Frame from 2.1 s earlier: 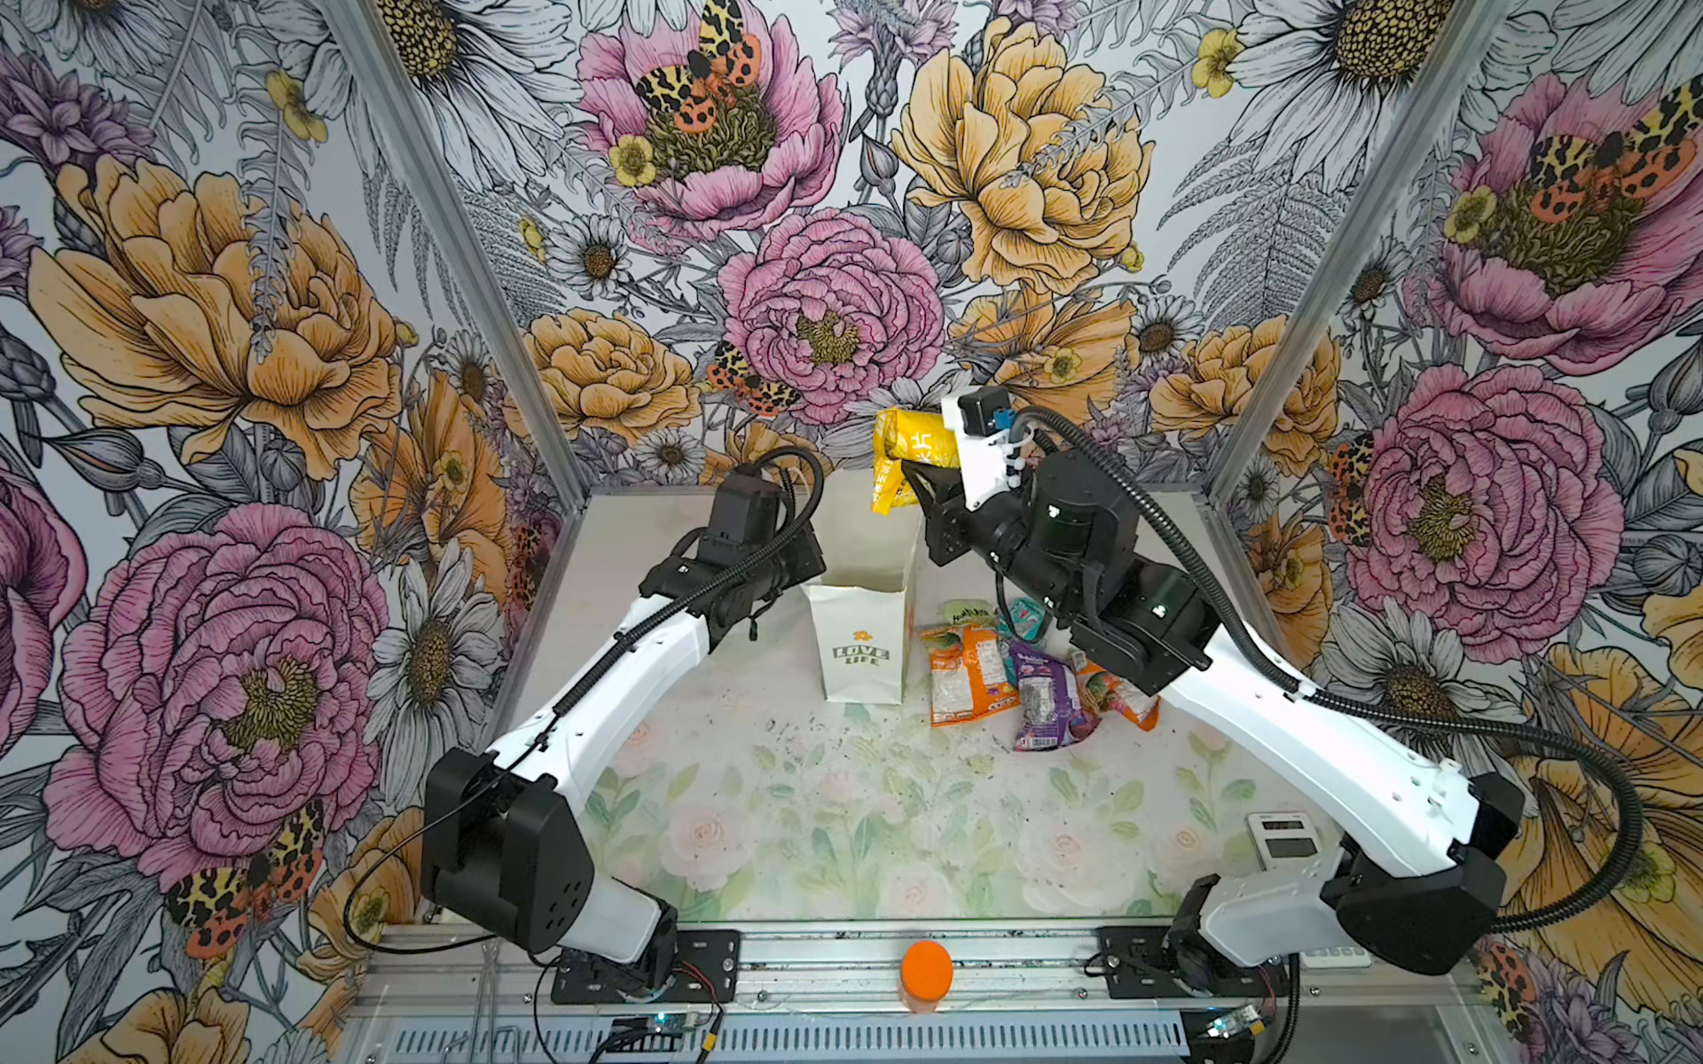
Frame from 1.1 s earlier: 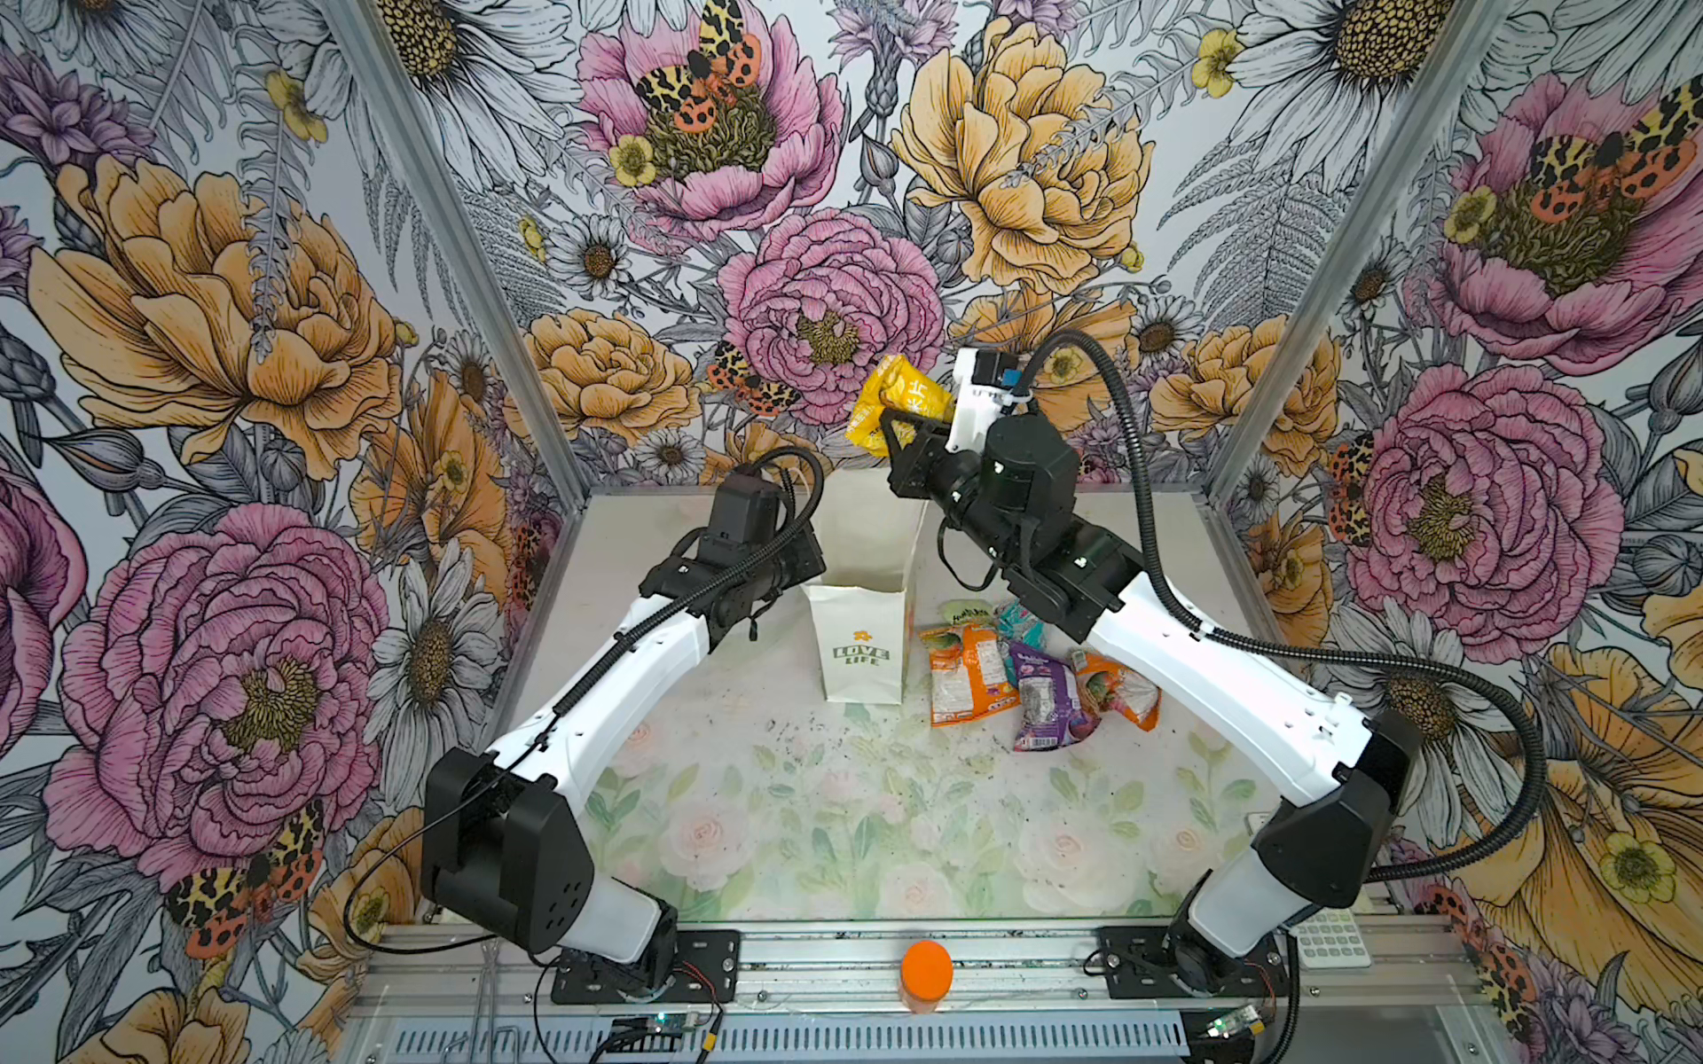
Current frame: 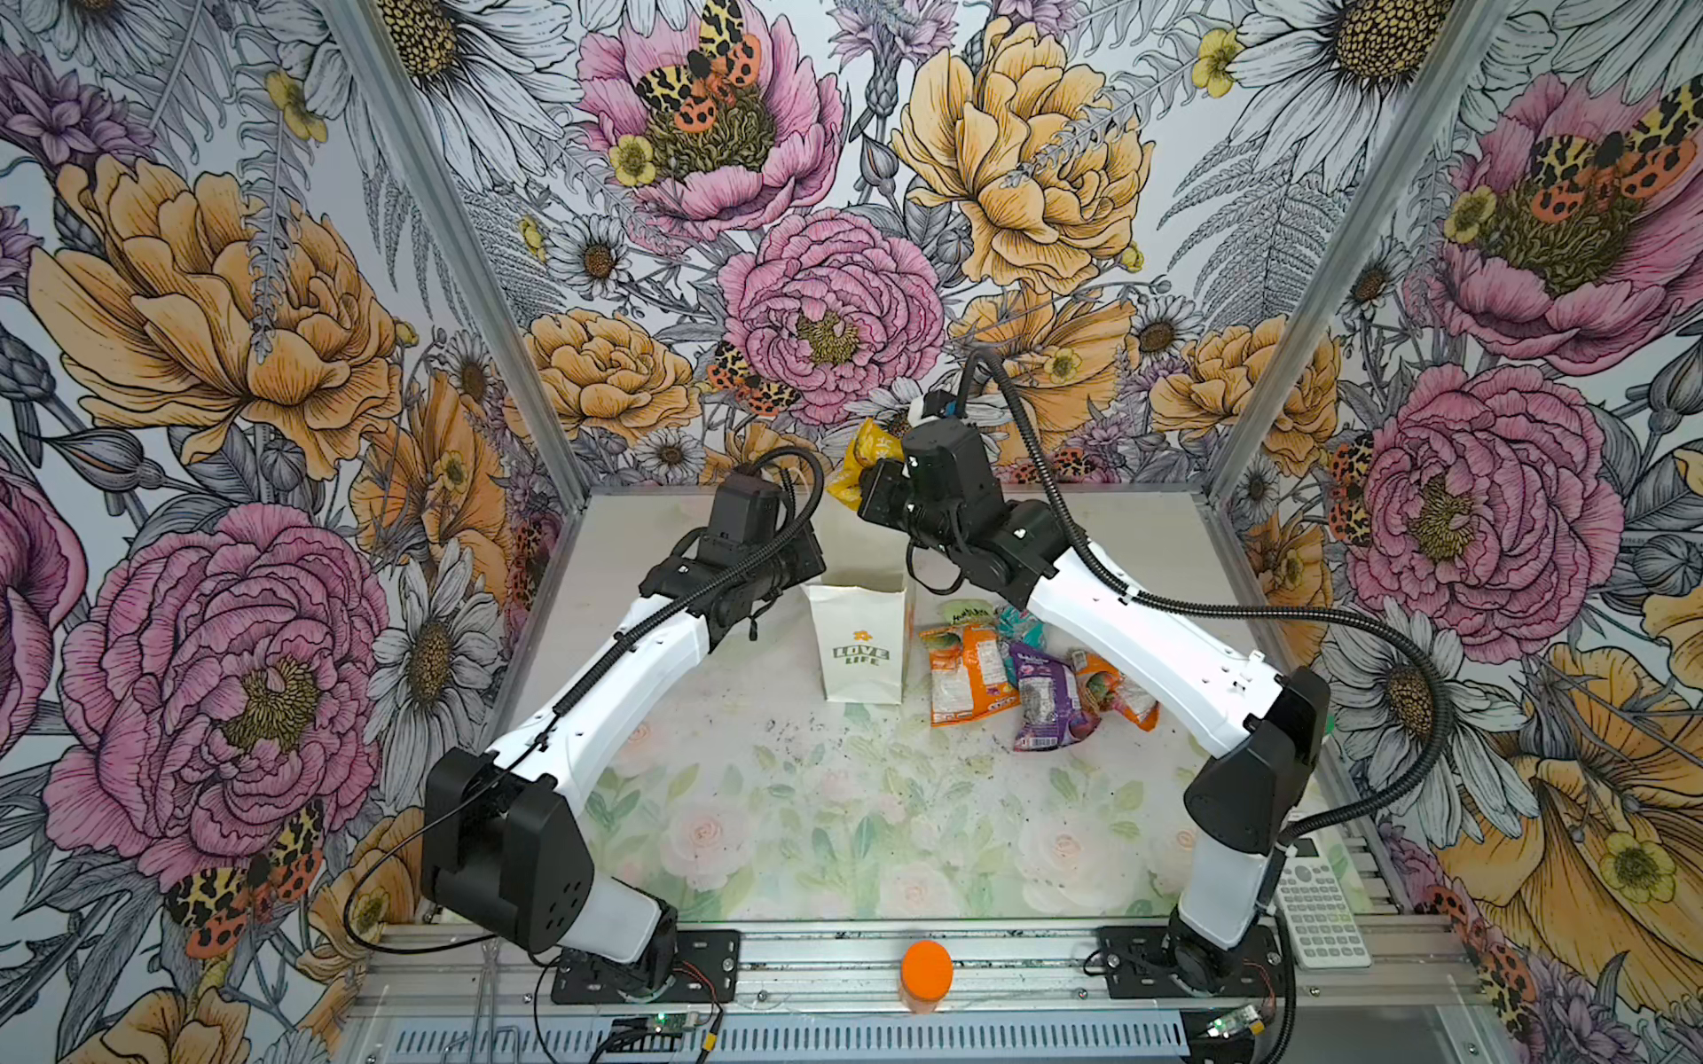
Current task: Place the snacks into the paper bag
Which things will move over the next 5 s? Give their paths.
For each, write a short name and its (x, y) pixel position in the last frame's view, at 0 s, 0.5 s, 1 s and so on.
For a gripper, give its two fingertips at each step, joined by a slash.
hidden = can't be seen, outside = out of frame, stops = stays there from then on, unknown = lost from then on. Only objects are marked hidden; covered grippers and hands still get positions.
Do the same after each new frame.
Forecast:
yellow snack packet: (865, 468) (865, 475) (862, 488) (862, 494) (860, 505) (861, 535) (865, 581) stops
robot's right gripper: (863, 475)/(872, 479) (863, 485)/(872, 488) (862, 498)/(872, 502) (861, 502)/(873, 507) (853, 502)/(876, 510) (849, 502)/(877, 512) (842, 506)/(873, 514) (820, 523)/(857, 521) (841, 529)/(883, 522) (942, 563)/(996, 548) (1001, 656)/(1064, 650)

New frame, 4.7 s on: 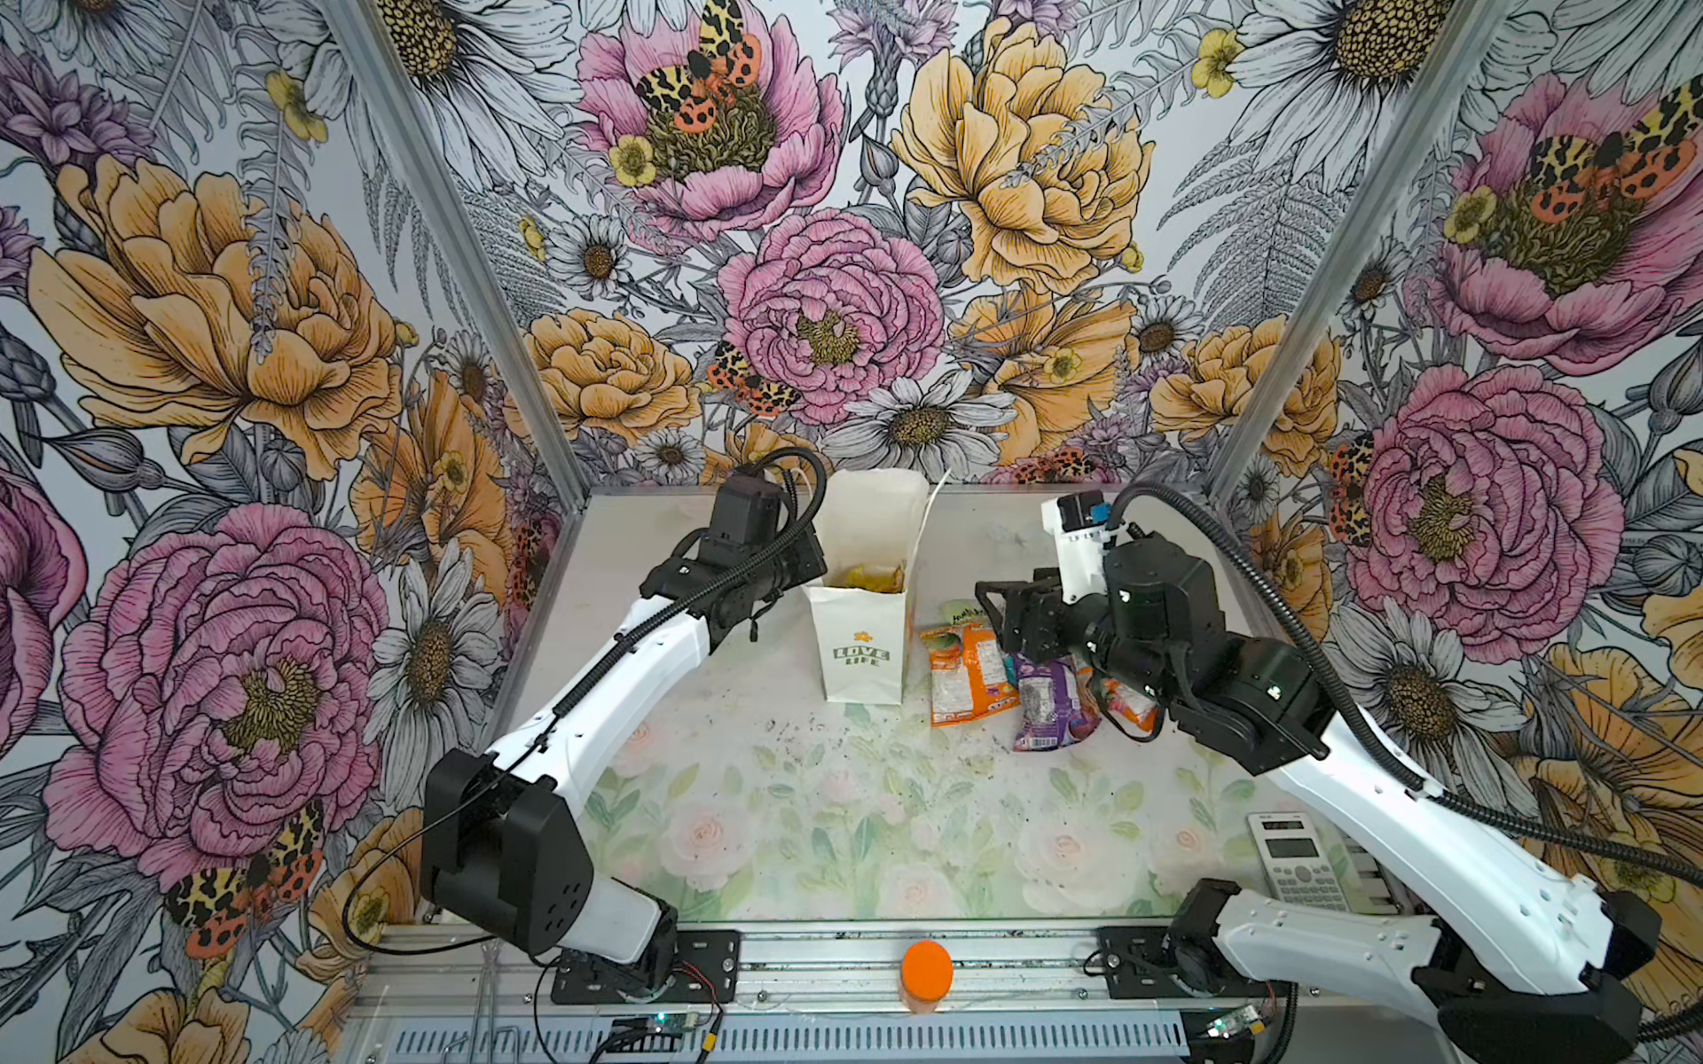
purple snack packet: (1046, 697) (1046, 697) (1046, 697) (1046, 697) (1044, 700) (1043, 702) (1043, 700) (1047, 688) (1052, 678) (1058, 644) (1072, 580)
robot's right gripper: (977, 589)/(1033, 577) (1006, 666)/(1073, 663) (1024, 689)/(1096, 696) (1017, 696)/(1086, 706) (1007, 710)/(1073, 716) (1006, 711)/(1064, 717) (1016, 713)/(1048, 716) (1023, 701)/(1048, 704) (1029, 692)/(1052, 696) (1035, 656)/(1059, 659) (1047, 598)/(1071, 601)

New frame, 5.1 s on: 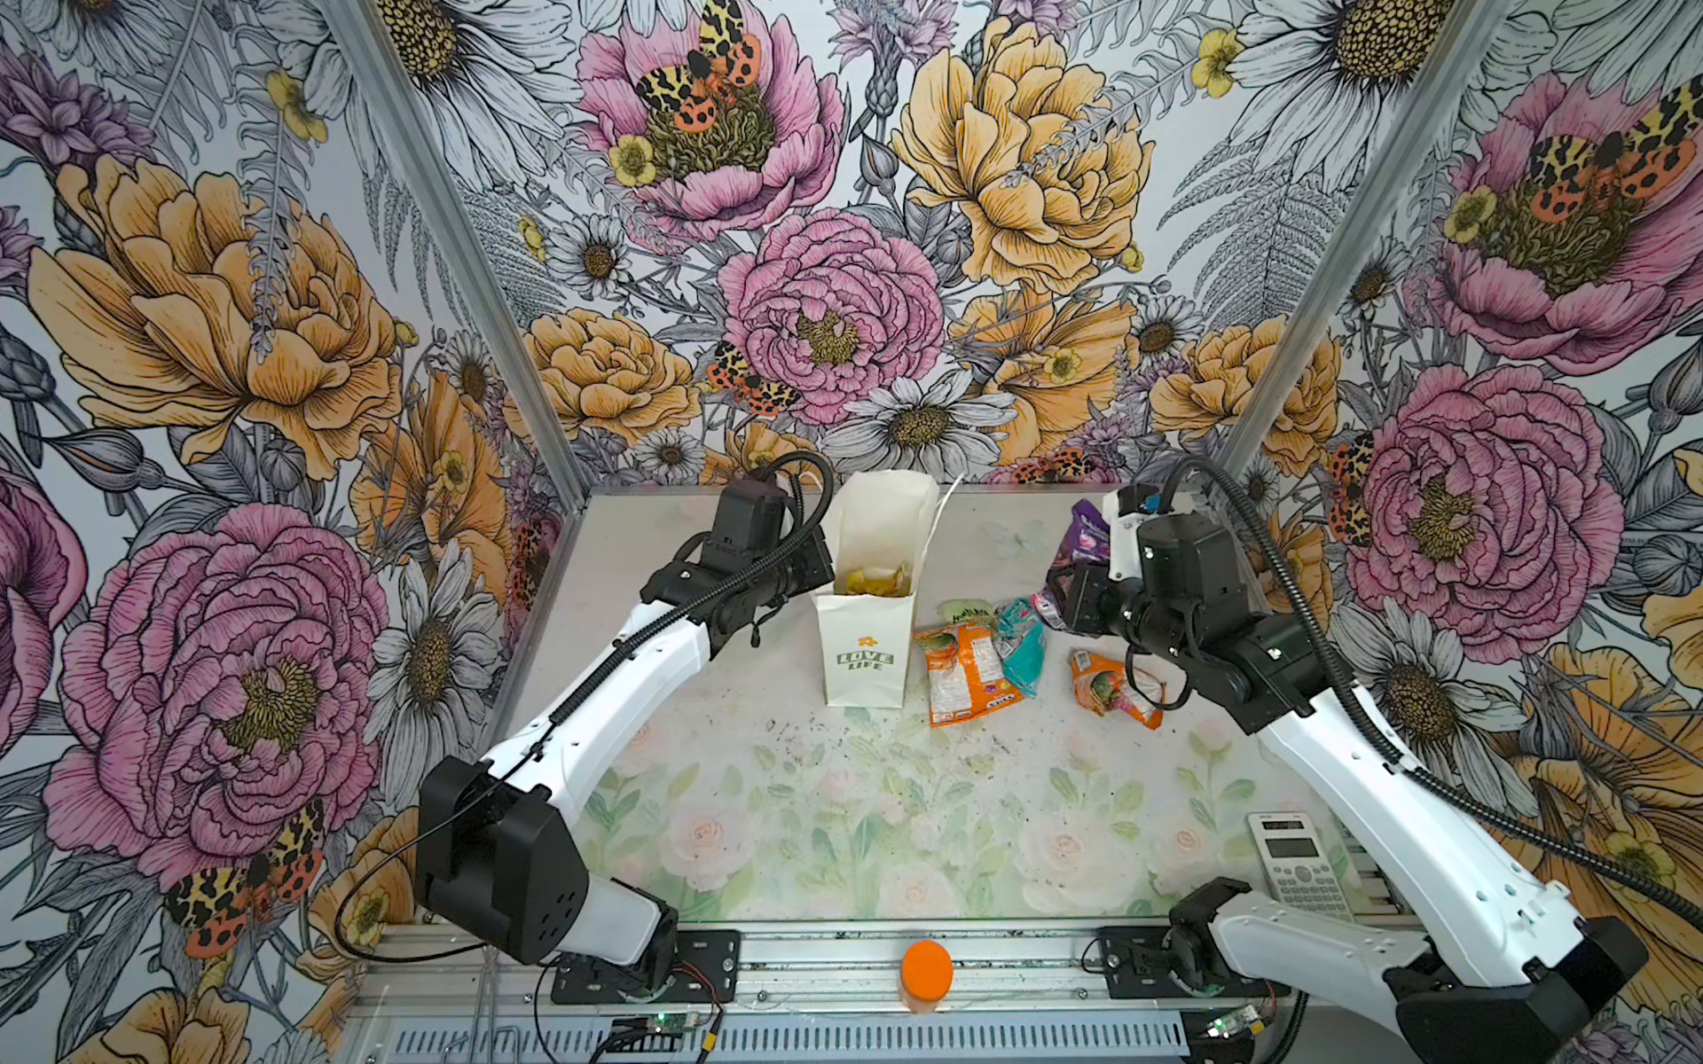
purple snack packet: (1075, 567) (1048, 500) (962, 453) (889, 472) (871, 494) (868, 512) (870, 526) (873, 532) (871, 536) (864, 546) (860, 552)
robot's right gripper: (1051, 575)/(1076, 578) (1023, 504)/(1047, 507) (934, 458)/(958, 458) (859, 488)/(883, 485) (847, 503)/(871, 500) (855, 527)/(880, 523) (860, 541)/(884, 537) (863, 546)/(887, 542) (863, 552)/(887, 548) (850, 563)/(879, 555) (849, 563)/(883, 554)

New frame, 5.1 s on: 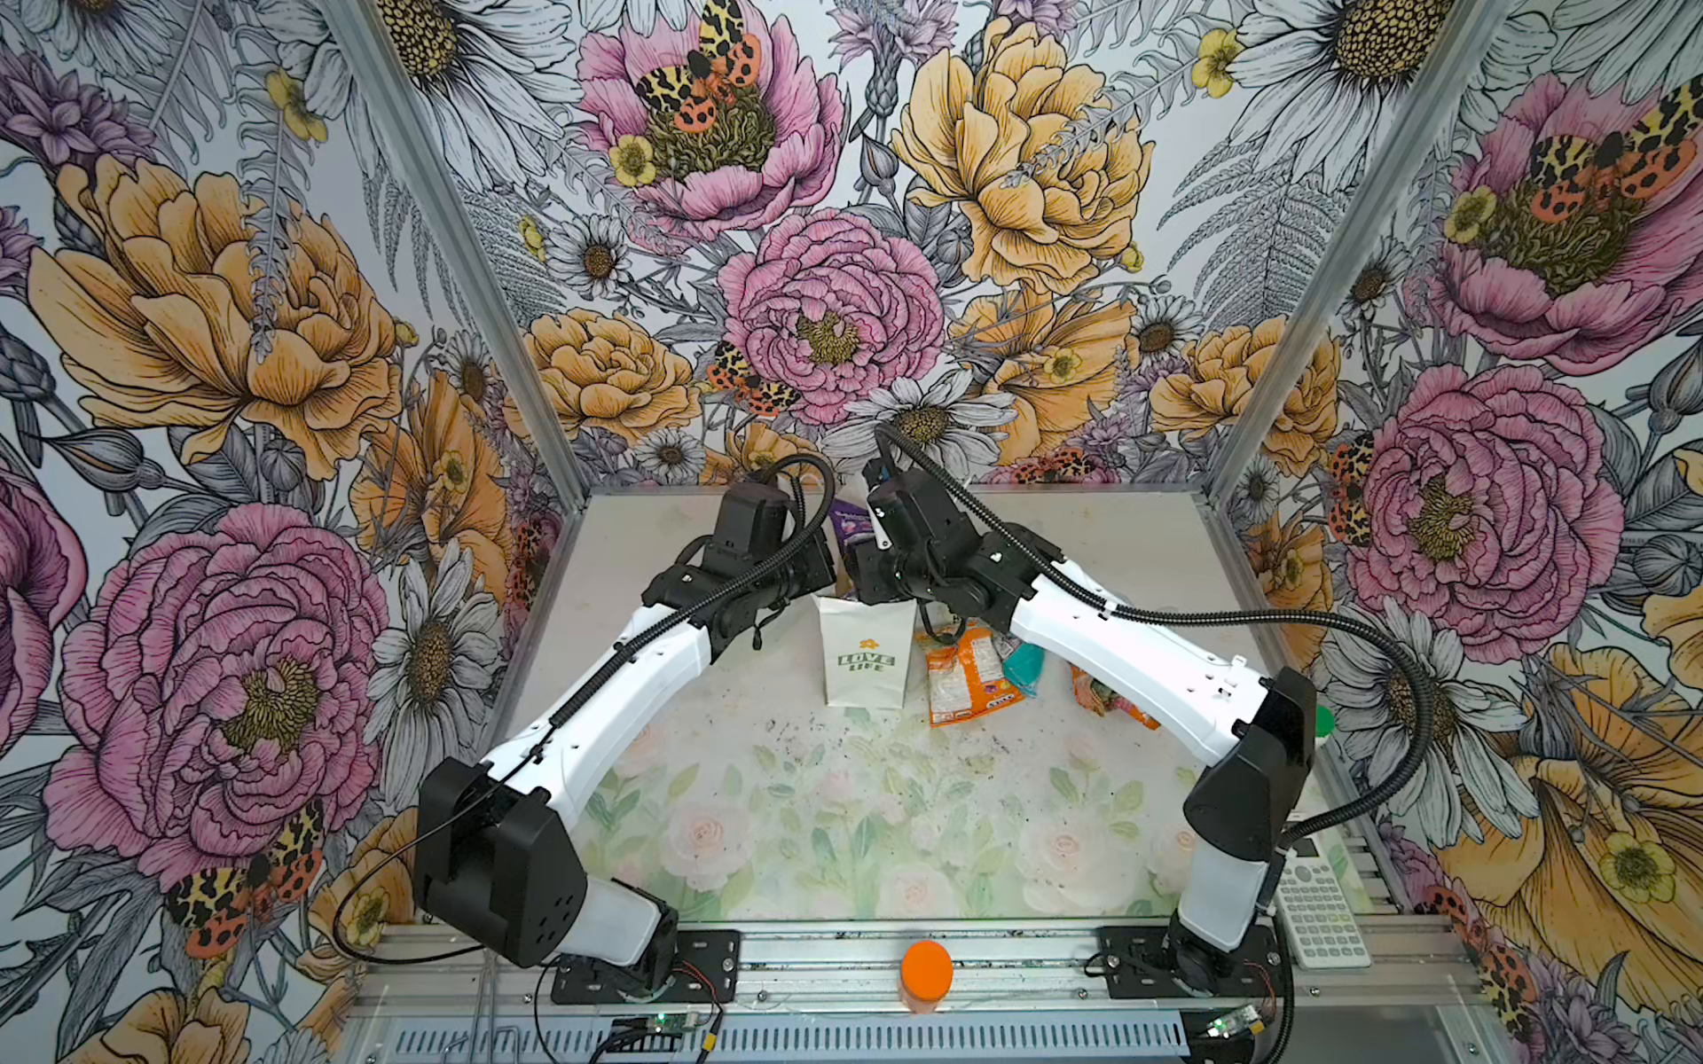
purple snack packet: (860, 553) (860, 553) (861, 552) (865, 551) (883, 585) stops
robot's right gripper: (849, 562)/(885, 553) (848, 564)/(888, 553) (854, 559)/(894, 549) (856, 553)/(902, 544) (860, 540)/(912, 529) (900, 541)/(957, 526) (983, 601)/(1053, 590) (1019, 648)/(1095, 648) (996, 676)/(1070, 673) (964, 685)/(1033, 675) (944, 683)/(1009, 670)

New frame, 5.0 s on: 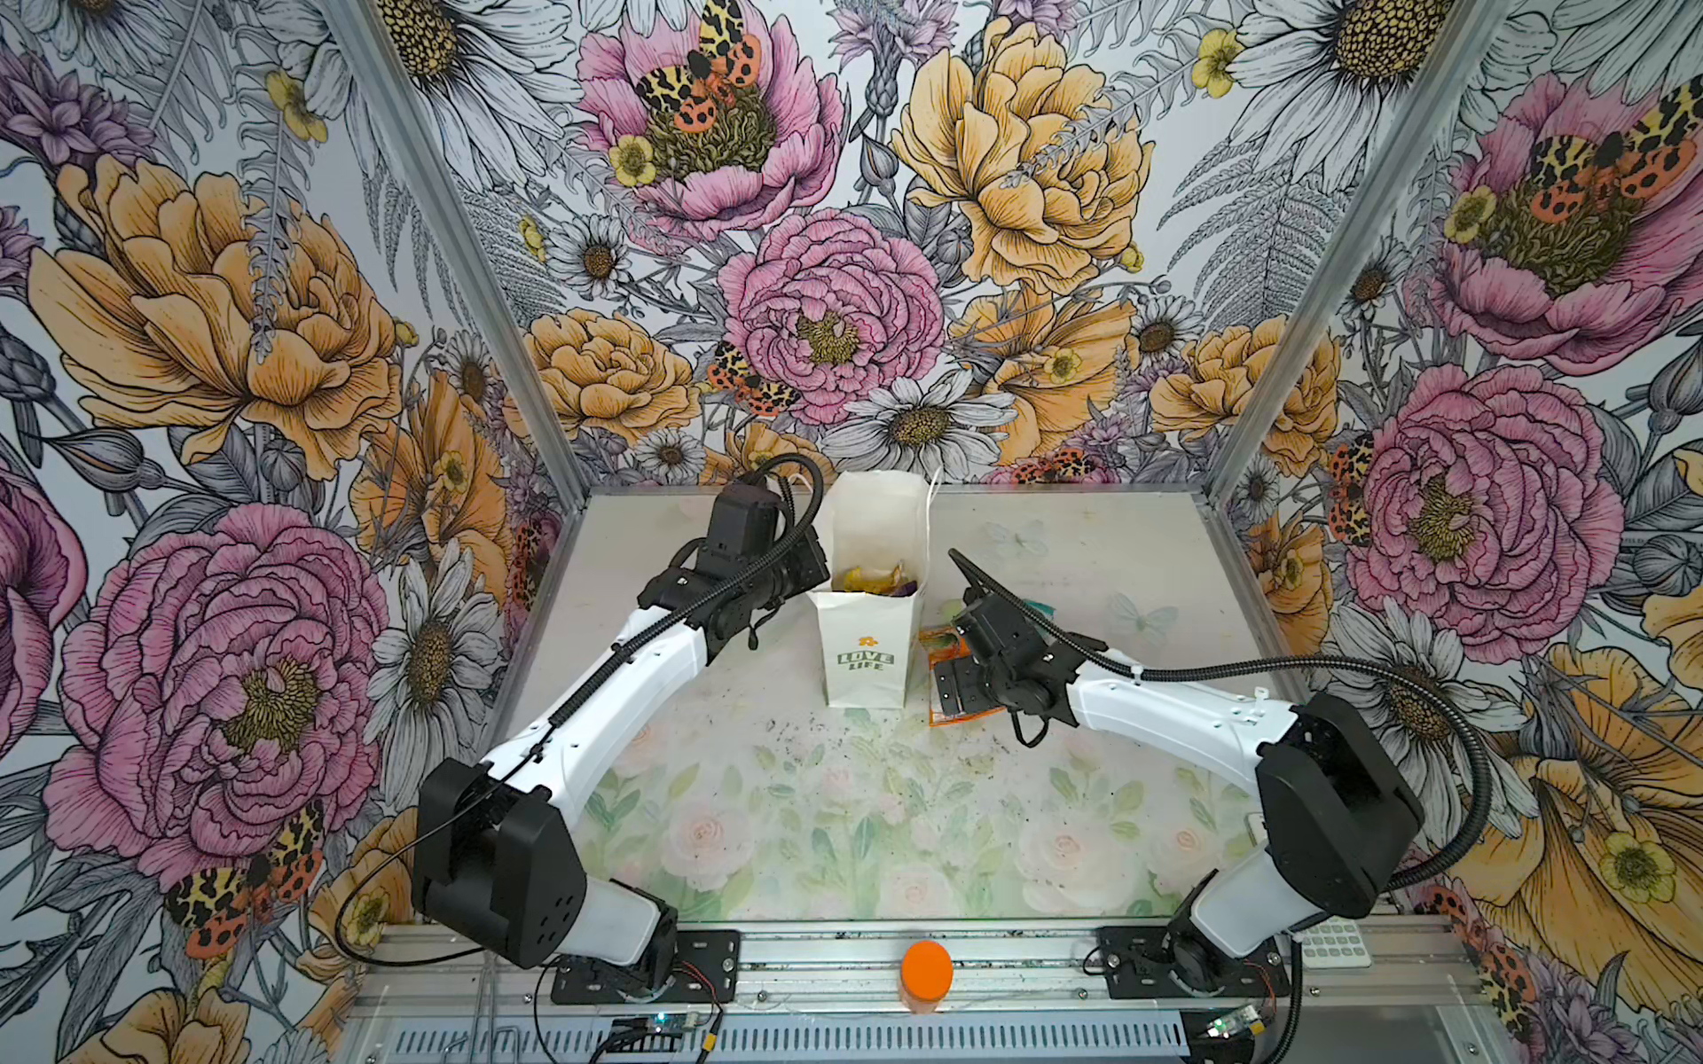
large orange snack packet: (971, 678) (966, 678) (964, 678) (964, 678) (966, 678) (969, 678) (971, 678) (978, 669) (1005, 582) (1018, 472) (915, 459)
robot's right gripper: (944, 683)/(1009, 670) (935, 683)/(998, 669) (932, 685)/(994, 671) (934, 685)/(995, 672) (939, 685)/(993, 674) (957, 686)/(987, 681) (965, 688)/(985, 685) (971, 681)/(991, 679) (991, 593)/(1012, 592) (996, 472)/(1017, 472) (890, 449)/(909, 447)

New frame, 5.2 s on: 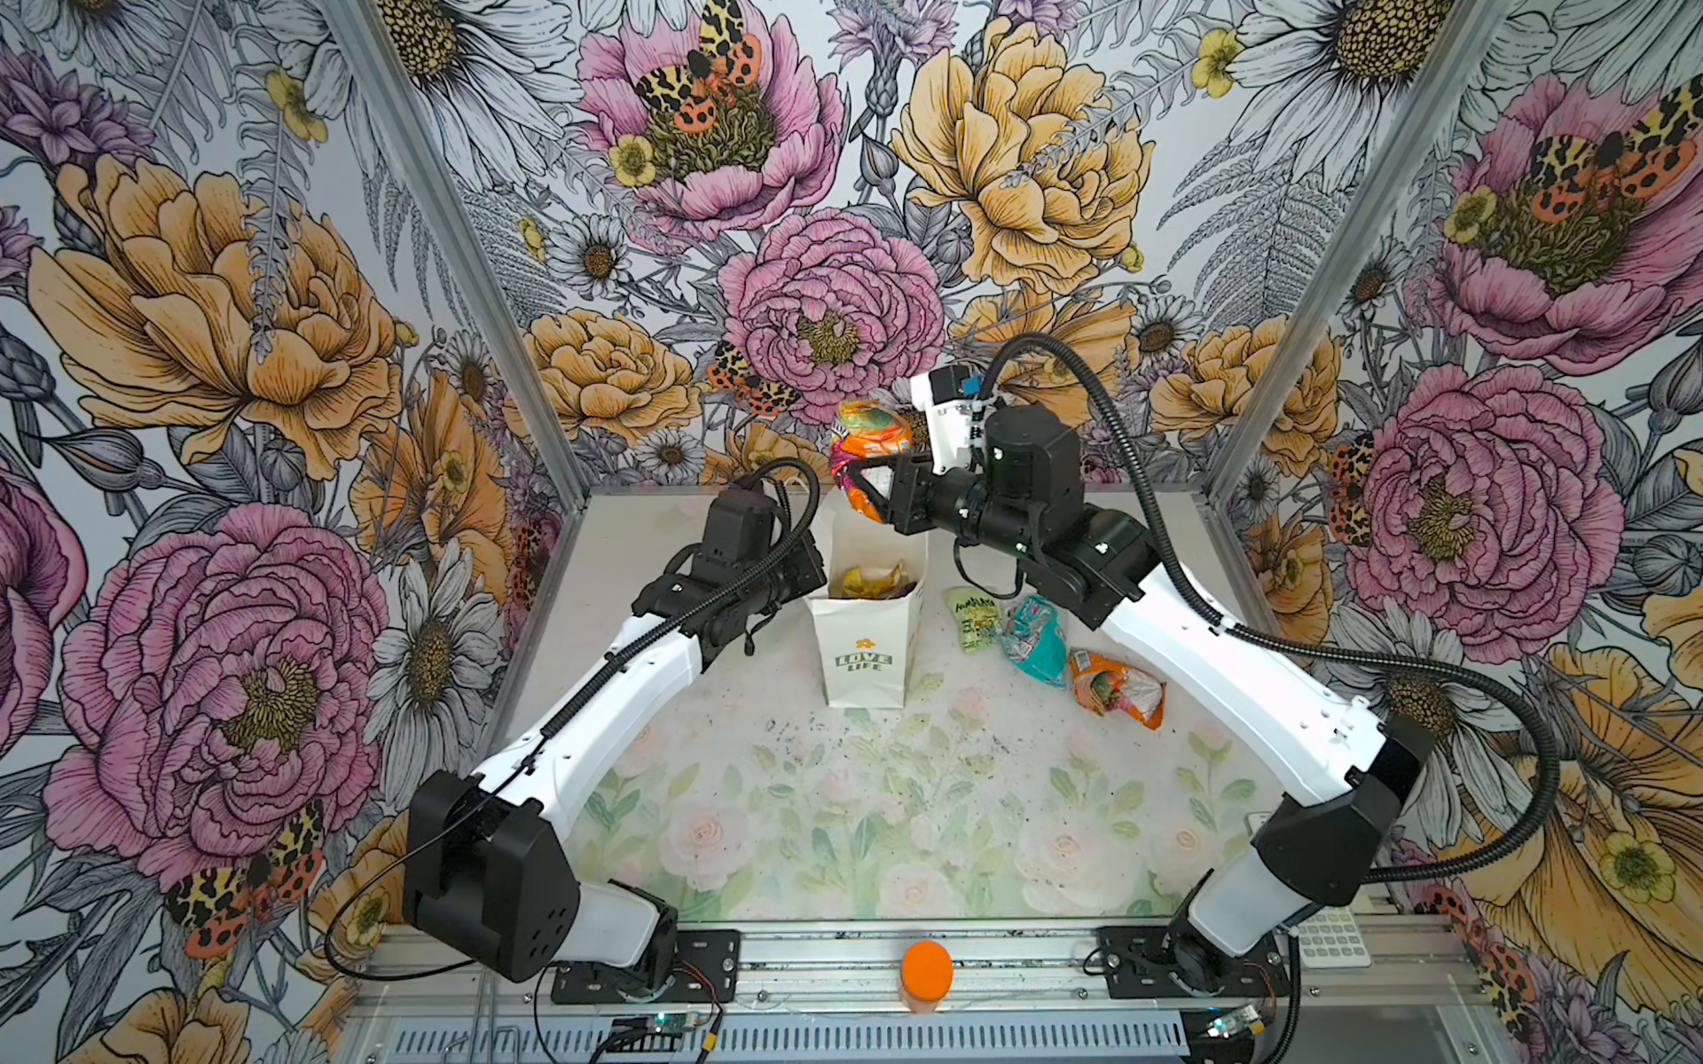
large orange snack packet: (868, 460) (859, 483) (862, 510) (870, 521) (870, 545) (865, 588) stops
robot's right gripper: (852, 467)/(871, 465) (841, 490)/(860, 490) (840, 522)/(858, 523) (861, 517)/(880, 518) (863, 527)/(883, 528) (854, 523)/(889, 524) (870, 498)/(907, 496) (943, 518)/(986, 514) (1011, 582)/(1059, 582) (1053, 628)/(1103, 635) (1060, 632)/(1120, 643)

